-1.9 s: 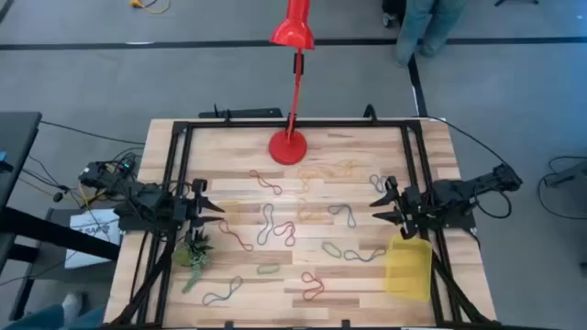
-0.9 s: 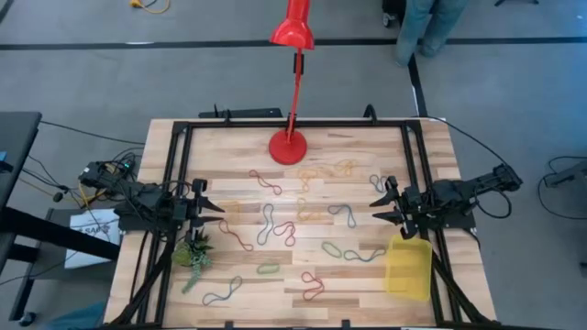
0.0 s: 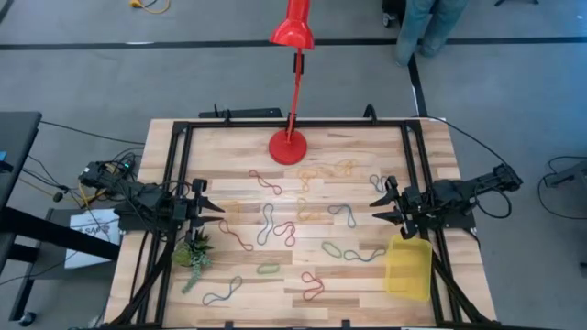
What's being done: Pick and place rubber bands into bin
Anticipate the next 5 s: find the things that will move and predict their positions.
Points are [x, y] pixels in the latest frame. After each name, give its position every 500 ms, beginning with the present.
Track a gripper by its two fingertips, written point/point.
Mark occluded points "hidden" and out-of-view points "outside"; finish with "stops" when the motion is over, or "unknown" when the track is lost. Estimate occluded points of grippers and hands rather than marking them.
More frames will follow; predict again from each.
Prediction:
robot's left gripper: [225, 213]/[224, 219] [225, 213]/[224, 219] [225, 213]/[224, 219] [225, 213]/[224, 219] [225, 213]/[223, 218] [225, 211]/[223, 216] [224, 204]/[223, 210] [224, 188]/[224, 193] stops
robot's right gripper: [372, 215]/[369, 206] [372, 215]/[369, 206] [372, 215]/[369, 206] [372, 215]/[369, 206] [372, 215]/[369, 206] [372, 210]/[370, 201] [375, 199]/[374, 190] [371, 204]/[370, 195] stops

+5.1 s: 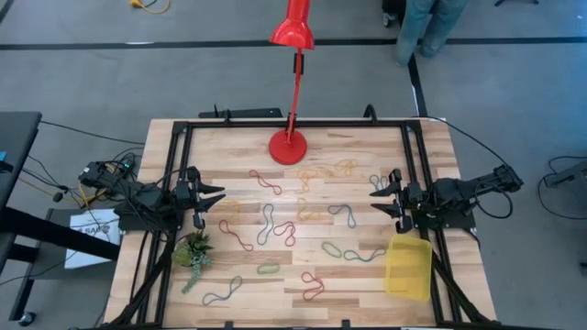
robot's left gripper: [225, 190]/[226, 195] [226, 202]/[225, 207] [226, 202]/[225, 207] [227, 204]/[226, 209] [218, 187]/[218, 193] [213, 179]/[214, 184] [207, 169]/[208, 174] stops
robot's right gripper: [371, 204]/[370, 195] [371, 204]/[370, 195] [371, 204]/[370, 195] [377, 194]/[376, 185] [375, 184]/[375, 176] [360, 190]/[363, 183] [342, 208]/[345, 201] [343, 210]/[345, 203] [351, 204]/[353, 198] [379, 192]/[382, 188] [374, 190]/[376, 186]

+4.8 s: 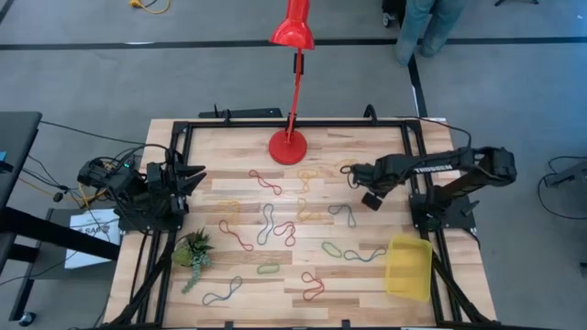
blue rubber band: hidden hidden hidden hidden [367, 218] hidden hidden hidden hidden [406, 258] [406, 258]
robot's right gripper: [378, 188]/[380, 185] [371, 188]/[374, 185] [375, 192]/[378, 189] [374, 191]/[374, 191] [367, 215]/[367, 215] [405, 244]/[405, 244] [406, 249]/[407, 249] [404, 249]/[408, 247] [378, 224]/[381, 221] [343, 209]/[346, 207] [348, 208]/[352, 207]

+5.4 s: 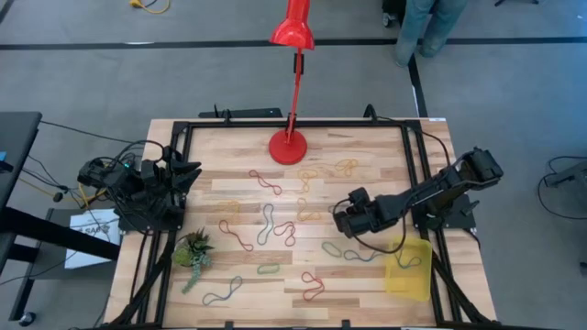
blue rubber band: [343, 214] hidden hidden hidden hidden [404, 251] hidden hidden hidden hidden [409, 257]
robot's right gripper: [348, 210]/[352, 208] [348, 211]/[352, 209] [348, 208]/[348, 208] [327, 216]/[327, 216] [378, 230]/[378, 230] [421, 253]/[421, 253] [415, 244]/[416, 244] [408, 249]/[413, 247] [367, 253]/[370, 249] [355, 257]/[357, 253] [354, 251]/[356, 247]

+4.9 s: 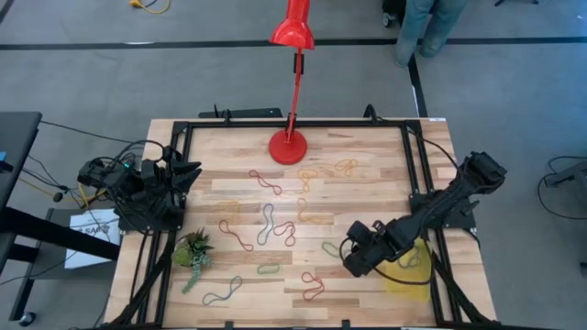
blue rubber band: [365, 255] [365, 255] [365, 255] [365, 255] hidden hidden [379, 241] [409, 260] hidden hidden hidden
robot's left gripper: [202, 164]/[203, 169] [202, 163]/[203, 169] [203, 164]/[203, 169] [221, 175]/[222, 181] [252, 198]/[254, 203] [253, 189]/[255, 194] [253, 188]/[254, 193] [253, 188]/[254, 193] [253, 188]/[255, 193] [253, 181]/[255, 186] [254, 191]/[256, 196]
robot's right gripper: [353, 252]/[355, 248] [354, 252]/[357, 249] [353, 253]/[356, 250] [351, 254]/[353, 250] [352, 251]/[353, 249] [350, 252]/[350, 252] [397, 239]/[397, 239] [429, 262]/[429, 262] [421, 253]/[422, 252] [400, 250]/[405, 247] [363, 235]/[367, 230]

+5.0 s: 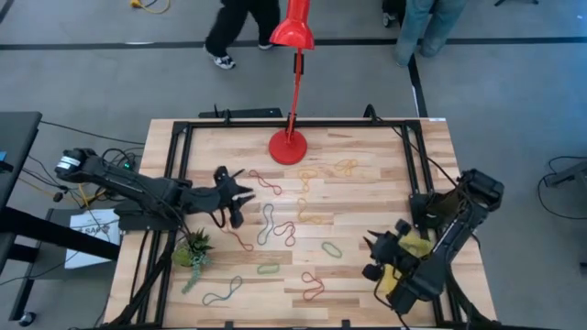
robot's left gripper: [254, 191]/[256, 196] [265, 206]/[267, 210] [265, 201]/[268, 204] [265, 205]/[267, 208] [265, 203]/[267, 206] stops
robot's right gripper: [363, 235]/[367, 230] [355, 216]/[359, 212] stops

